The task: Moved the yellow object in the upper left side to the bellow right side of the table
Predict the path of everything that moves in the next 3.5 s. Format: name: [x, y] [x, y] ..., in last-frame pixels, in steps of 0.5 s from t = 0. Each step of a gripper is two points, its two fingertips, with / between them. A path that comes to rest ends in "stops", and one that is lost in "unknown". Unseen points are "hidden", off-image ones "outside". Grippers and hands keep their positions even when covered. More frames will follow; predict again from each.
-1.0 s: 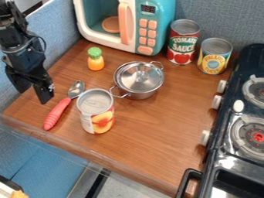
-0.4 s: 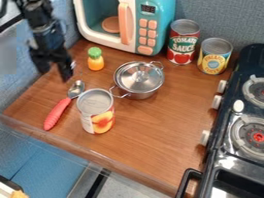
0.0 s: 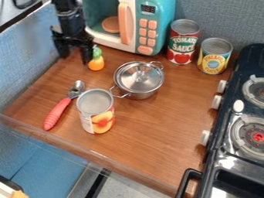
yellow toy pineapple: [96, 59] [101, 57] [101, 57] [100, 60] [127, 53] [142, 91] [142, 124] [142, 136]
black robot gripper: [64, 57]/[86, 64] [86, 56]/[107, 63] [90, 55]/[106, 61] [90, 58]/[105, 62] [114, 48]/[130, 56] [129, 84]/[145, 94] [128, 117]/[145, 130] [129, 131]/[145, 143]

